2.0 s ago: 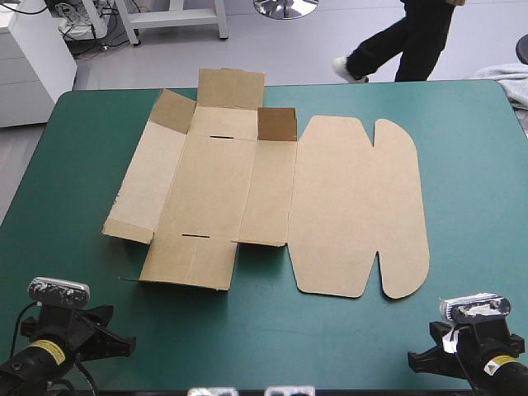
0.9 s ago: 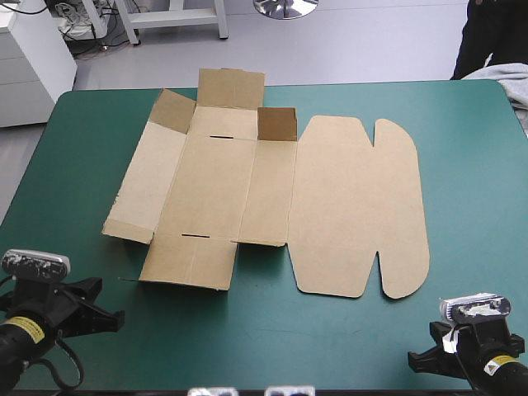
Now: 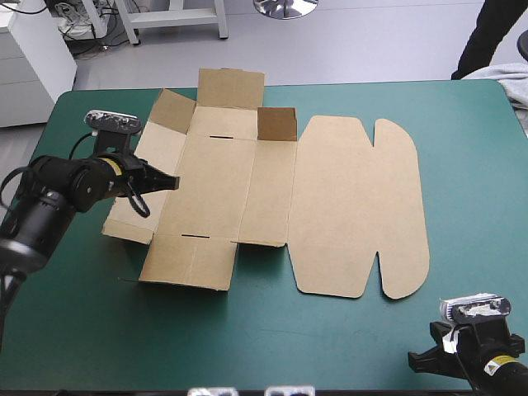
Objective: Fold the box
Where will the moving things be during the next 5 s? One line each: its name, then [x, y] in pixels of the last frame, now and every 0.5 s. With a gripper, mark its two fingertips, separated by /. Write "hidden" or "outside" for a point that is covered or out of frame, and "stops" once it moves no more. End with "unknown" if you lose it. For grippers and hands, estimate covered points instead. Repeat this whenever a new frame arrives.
brown cardboard box: [273, 190] [273, 190] [273, 190] [273, 190] [273, 190] [274, 189] [275, 189] [275, 189] [268, 217] [285, 228] [305, 227]
left gripper: [139, 163]/[144, 166] [109, 136]/[116, 144] [114, 151]/[110, 160] [118, 168]/[105, 176] [126, 180]/[102, 190] [147, 185]/[114, 196] [161, 191]/[135, 199] [157, 194]/[148, 197] [154, 182]/[148, 181] [189, 160]/[184, 156] [223, 139]/[221, 134]

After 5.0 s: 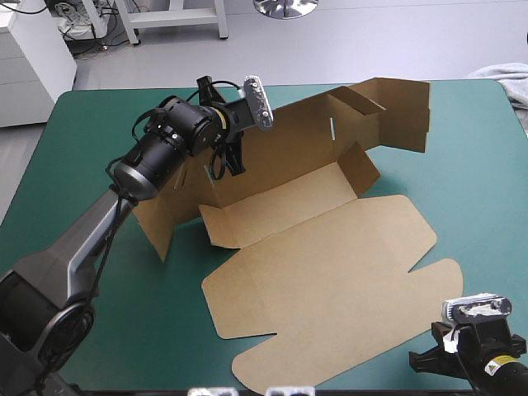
brown cardboard box: [303, 224] [323, 254] [324, 255] [324, 255] [324, 255] [326, 258] [325, 257] [323, 258] stops
left gripper: [219, 137]/[216, 132] [266, 158]/[265, 152] [274, 162]/[274, 155] [279, 165]/[279, 156] [280, 166]/[280, 157] [284, 171]/[284, 162] stops
right gripper: [433, 325]/[440, 323] [433, 325]/[440, 323] [438, 312]/[444, 310] [446, 272]/[452, 269] [442, 158]/[447, 154] [417, 121]/[422, 118] [409, 134]/[414, 131] [402, 152]/[407, 149] [396, 171]/[399, 167] [390, 191]/[393, 187] [393, 196]/[396, 191]

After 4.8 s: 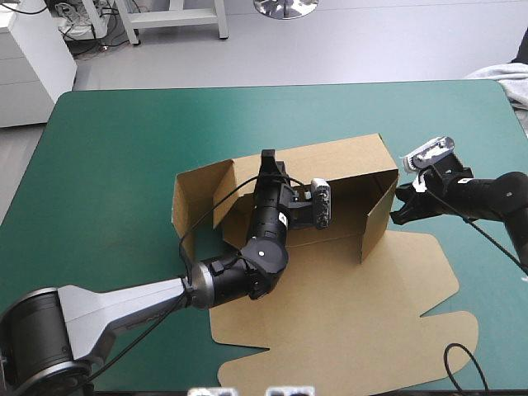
brown cardboard box: [320, 260] [320, 260] [323, 259] [326, 257] [333, 258] [339, 258] [345, 258] [347, 259] [346, 258] [320, 251] [283, 252]
left gripper: [280, 172]/[280, 163] [280, 172]/[280, 163] [282, 172]/[282, 163] [283, 172]/[283, 163] [304, 188]/[309, 178] [324, 204]/[334, 193] [327, 203]/[341, 188] [274, 148]/[294, 122] [193, 105]/[217, 90] [94, 97]/[121, 100] [47, 110]/[74, 111]
right gripper: [395, 194]/[398, 189] [390, 200]/[393, 195] [382, 188]/[386, 184] [374, 177]/[380, 172] [377, 176]/[383, 172] [380, 176]/[386, 172] [382, 176]/[387, 173] [380, 177]/[385, 174] [379, 173]/[385, 170] [369, 162]/[375, 160] [347, 166]/[354, 164]

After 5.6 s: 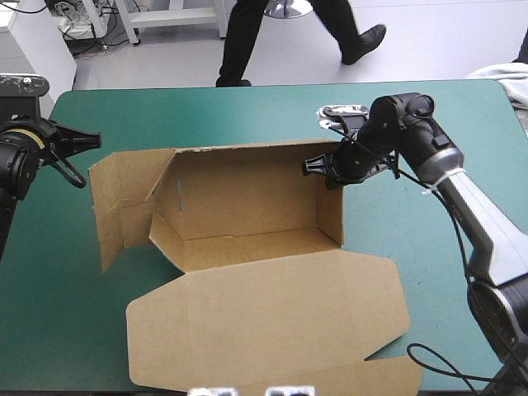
brown cardboard box: [253, 263] [249, 265] [249, 265] [248, 266] [248, 266] [258, 258] [273, 245] [287, 221] [295, 194] stops
left gripper: [31, 126]/[54, 126] [37, 129]/[61, 128] [38, 129]/[62, 128] [38, 129]/[62, 128] [42, 133]/[61, 134] [45, 136]/[58, 138] [46, 137]/[55, 139] [49, 134]/[54, 137] [101, 117]/[104, 122] [149, 117]/[150, 122] [177, 126]/[179, 131]
right gripper: [328, 186]/[335, 185] [321, 188]/[329, 186] [324, 167]/[339, 165] [327, 138]/[349, 137] [326, 154]/[349, 153] [332, 165]/[351, 164] [344, 158]/[356, 157] [362, 142]/[370, 140] [382, 112]/[389, 112] [376, 104]/[382, 105] [369, 105]/[375, 105]

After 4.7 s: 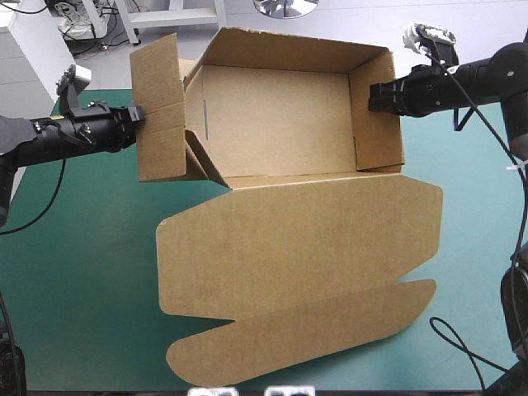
brown cardboard box: [292, 198] [294, 198] [291, 205] [286, 213] [282, 221] [272, 229] [241, 232] [230, 239] [257, 253] [270, 274] [270, 277]
left gripper: [162, 120]/[163, 125] [184, 129]/[186, 134] [189, 130]/[190, 135] [193, 132]/[194, 137] [196, 134]/[197, 140] [193, 138]/[194, 144] [167, 147]/[167, 153] [152, 159]/[147, 163] [179, 176]/[172, 178] [202, 202]/[194, 203] [207, 209]/[199, 210]
right gripper: [370, 106]/[376, 106] [368, 104]/[375, 105] [355, 108]/[362, 108] [342, 111]/[349, 112] [329, 115]/[336, 115] [314, 119]/[321, 119] [291, 127]/[299, 127] [284, 136]/[292, 136] [314, 156]/[322, 156] [330, 193]/[337, 192] [330, 202]/[338, 201]

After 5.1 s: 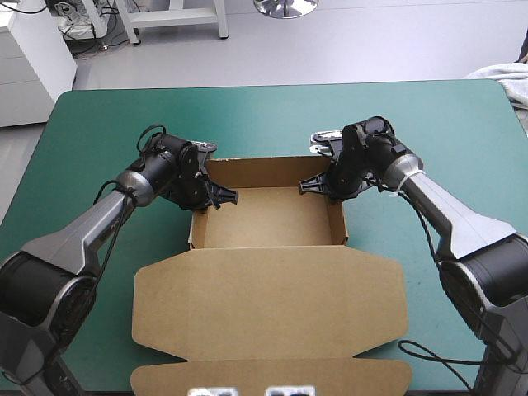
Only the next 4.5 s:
brown cardboard box: [270, 276] [271, 279] [273, 281] [273, 281] [273, 281] [279, 281] [294, 280] [309, 280] [371, 265] [433, 251]
left gripper: [207, 210]/[200, 210] [219, 213]/[198, 211] [230, 215]/[196, 211] [212, 167]/[183, 166] [164, 127]/[134, 125] [128, 164]/[97, 158] [121, 239]/[93, 234] [114, 314]/[90, 309] stops
right gripper: [330, 203]/[337, 202] [330, 211]/[348, 208] [329, 217]/[358, 212] [326, 181]/[356, 176] [327, 150]/[357, 146] [331, 165]/[359, 162] [345, 182]/[362, 179] [358, 198]/[365, 196] outside outside

